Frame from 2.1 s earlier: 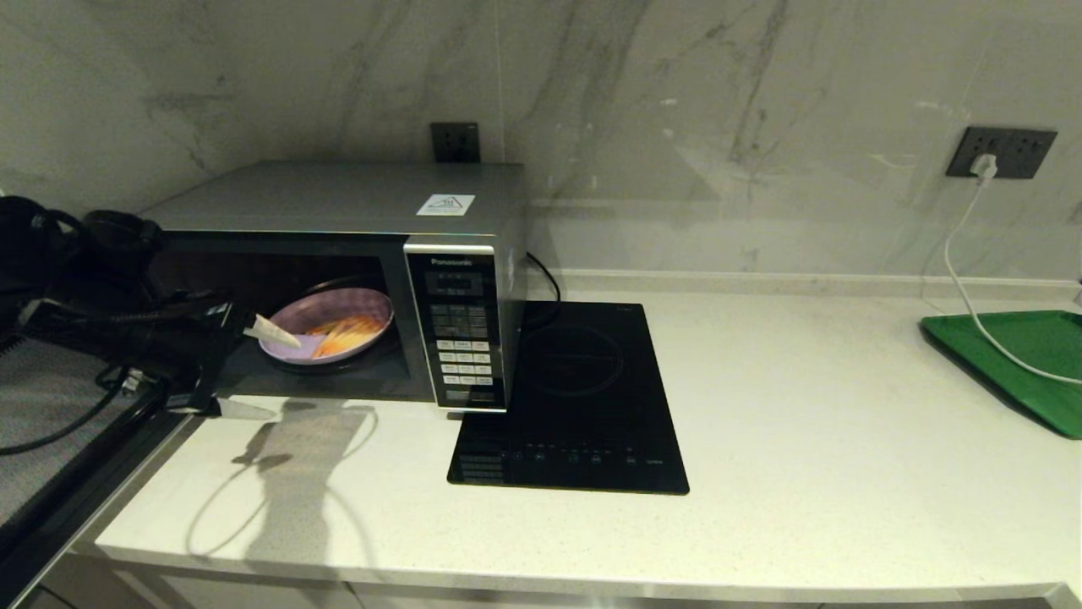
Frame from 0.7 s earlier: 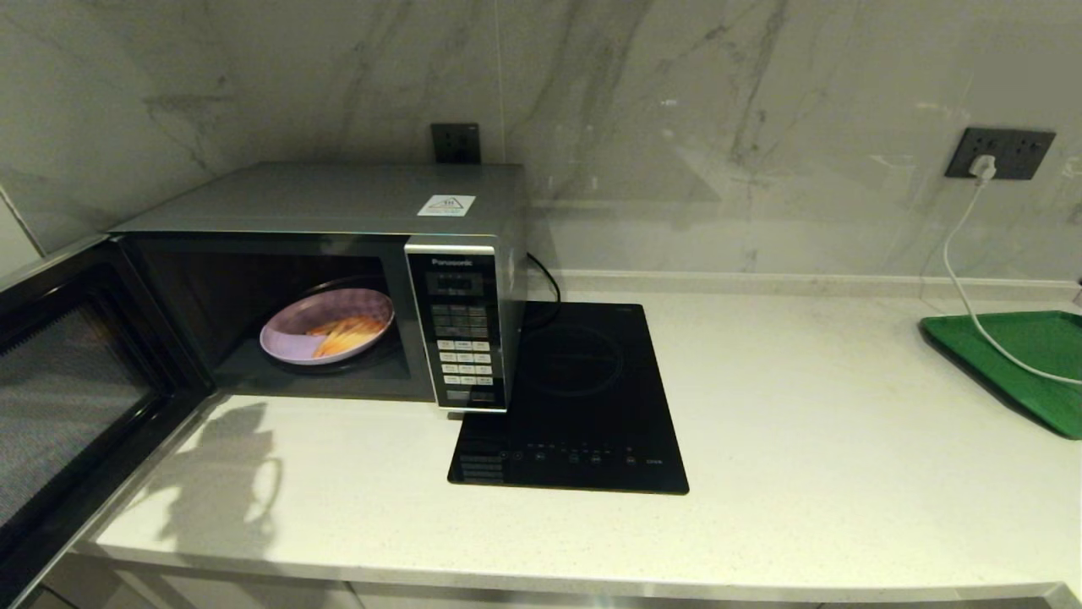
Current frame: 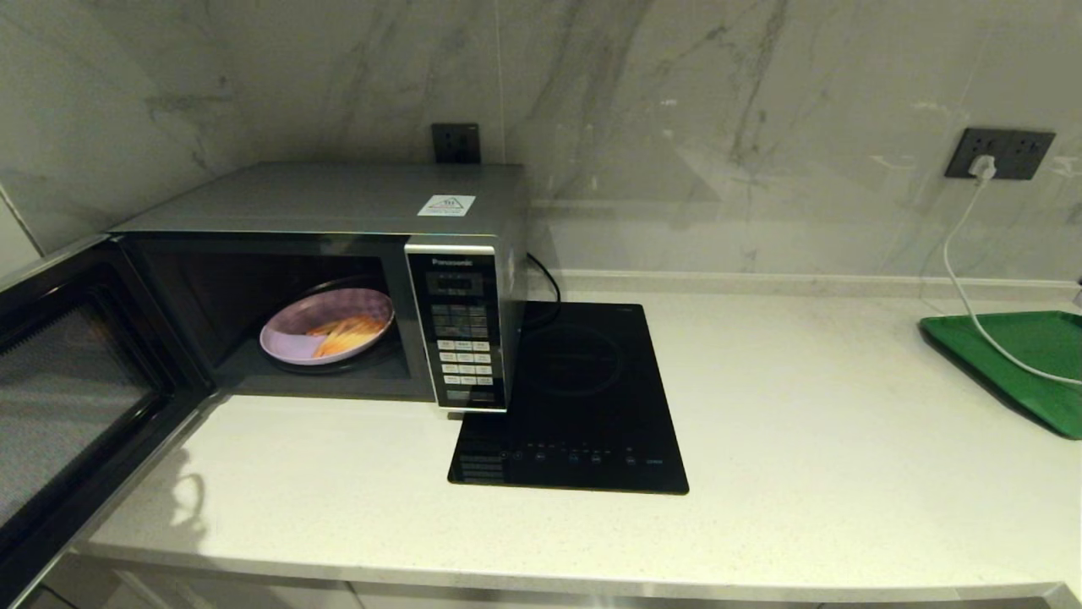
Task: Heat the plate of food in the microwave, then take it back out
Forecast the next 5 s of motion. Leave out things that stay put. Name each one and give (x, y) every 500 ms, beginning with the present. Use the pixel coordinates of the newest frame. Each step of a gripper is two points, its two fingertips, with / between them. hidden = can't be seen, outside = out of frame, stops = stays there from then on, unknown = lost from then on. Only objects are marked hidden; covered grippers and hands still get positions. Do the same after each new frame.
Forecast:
microwave door: (59, 411) (59, 411) (70, 424) (186, 416) (270, 333) (255, 354) (257, 350) (259, 344) (264, 333) stops
robot's left gripper: outside outside outside (75, 338)/(78, 337) (162, 339)/(165, 337) (276, 331)/(279, 329) (313, 316)/(315, 315) (350, 311)/(352, 310) (375, 297)/(377, 296) (382, 290)/(383, 289) (383, 282)/(385, 281)

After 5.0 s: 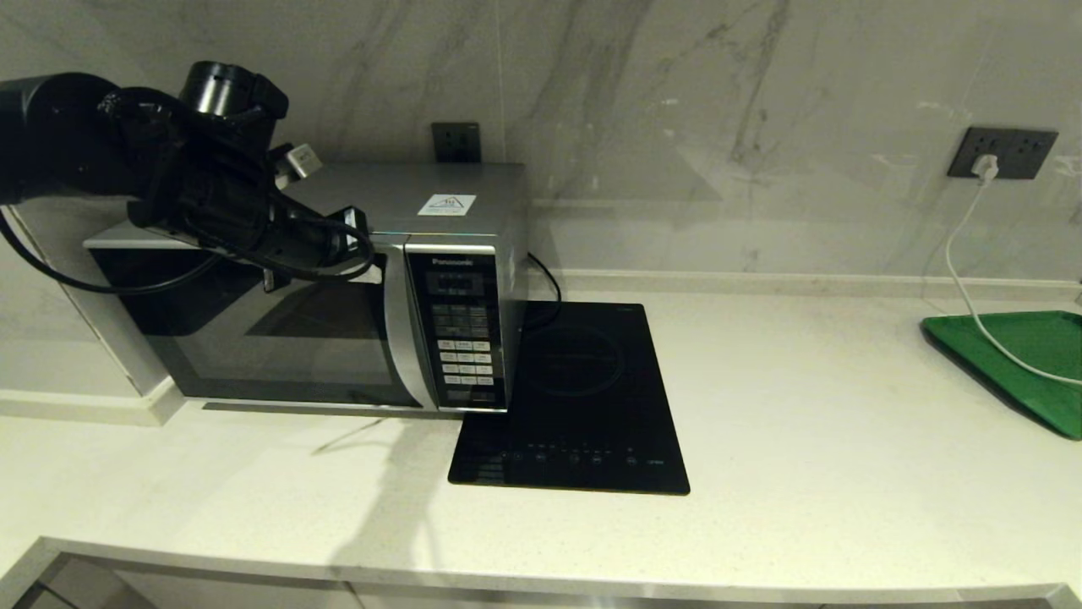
robot's left gripper: (383, 282)/(385, 281) (356, 300)/(358, 300) (255, 463)/(258, 463) (309, 473)/(311, 474) (404, 466)/(405, 468) (451, 458)/(453, 458) (472, 440)/(474, 440) (489, 415)/(490, 415) (487, 415)/(488, 415) (484, 409)/(486, 410) (487, 402)/(489, 403)

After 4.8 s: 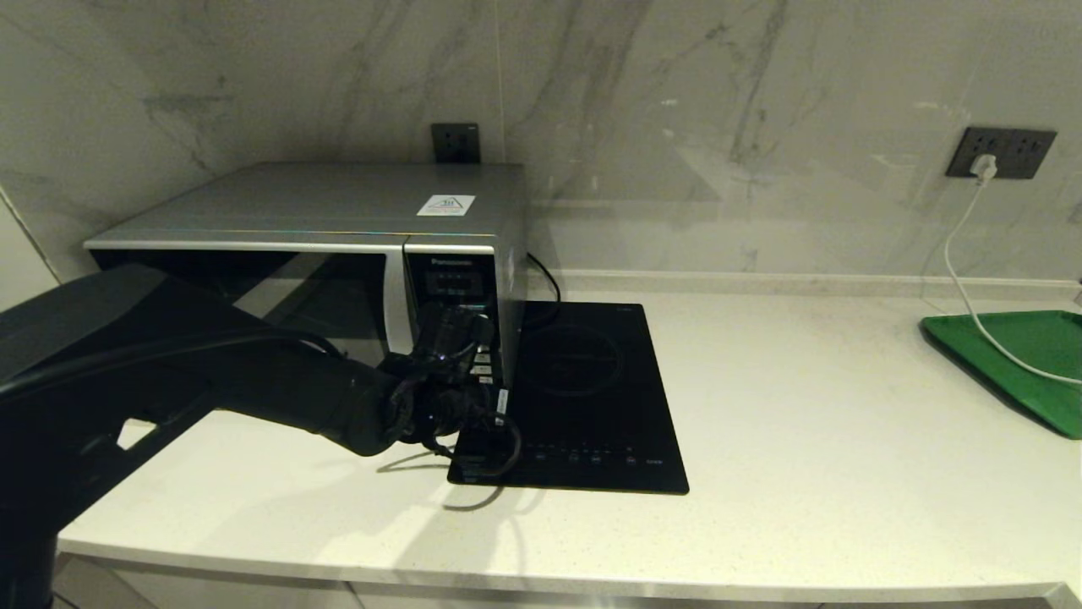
robot's left gripper: (486, 404)/(488, 405) (485, 402)/(487, 402) (473, 429)/(474, 429) (400, 453)/(403, 453) (142, 463)/(146, 463) outside outside outside outside outside outside

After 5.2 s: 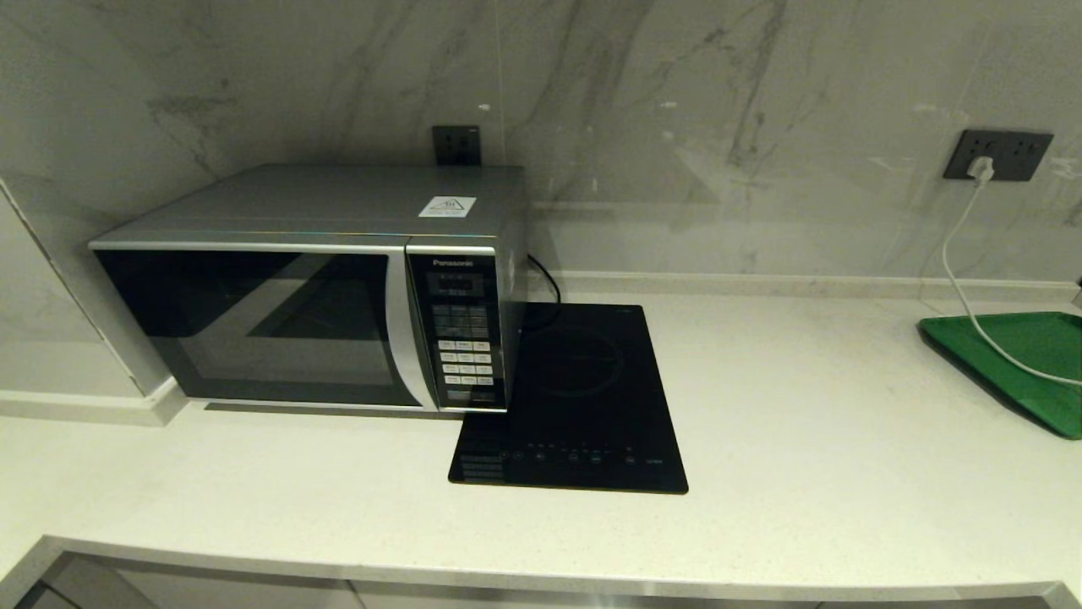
robot's left gripper: outside outside outside outside outside outside outside (302, 495)/(304, 495) (295, 442)/(317, 421) (313, 402)/(311, 388) (340, 400)/(337, 409)

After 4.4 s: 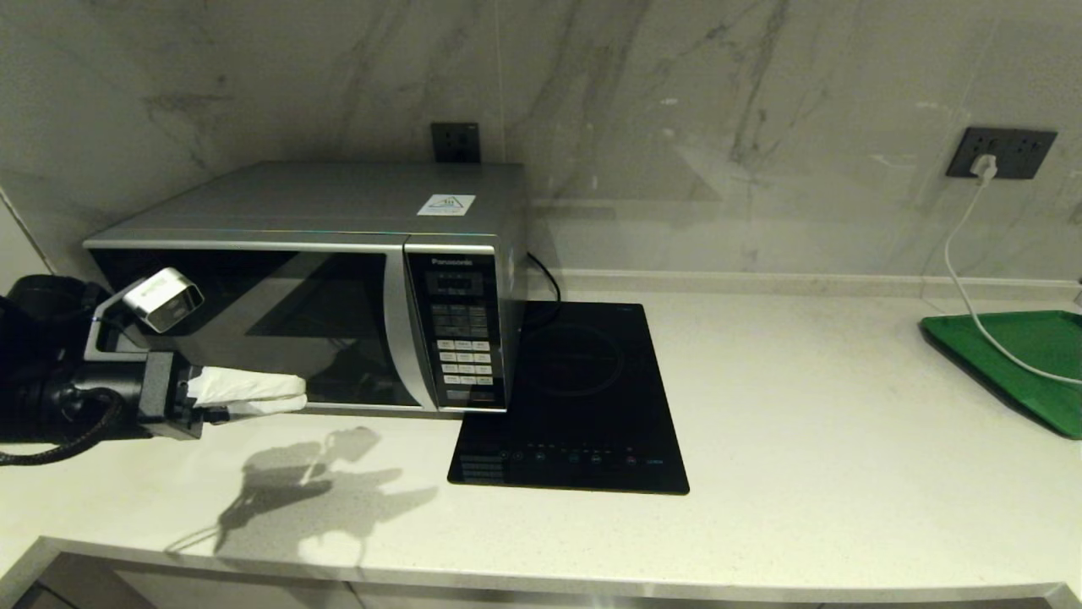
robot's left gripper: (308, 405)/(307, 387) (336, 402)/(332, 410) (353, 387)/(351, 395) (378, 369)/(377, 388) (392, 364)/(389, 383) (401, 369)/(393, 384) (404, 366)/(398, 385) (399, 359)/(393, 380) (415, 363)/(403, 379) (415, 372)/(404, 387) (396, 380)/(384, 385)

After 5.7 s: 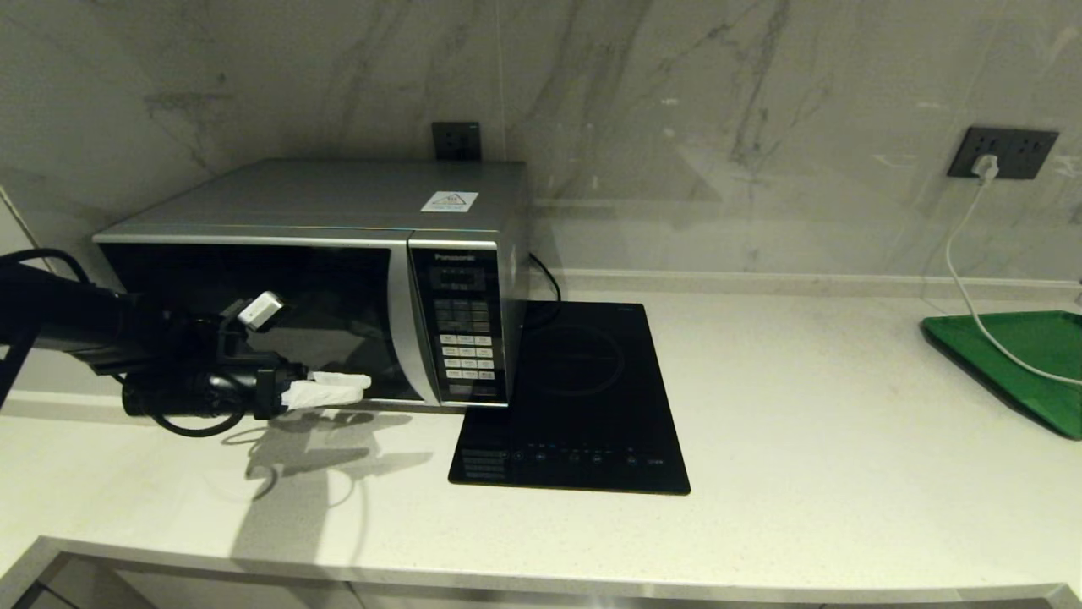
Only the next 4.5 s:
microwave door: (270, 321) (270, 321) (270, 321) (270, 321) (270, 321) (273, 335) (261, 348) (251, 357) stops
robot's left gripper: (374, 388)/(364, 396) (399, 367)/(389, 381) (404, 364)/(394, 379) (410, 363)/(401, 380) (415, 361)/(403, 376) (405, 422)/(381, 418) (362, 442)/(342, 439) (241, 447)/(233, 435) (185, 440)/(183, 439) (84, 287)/(85, 288)

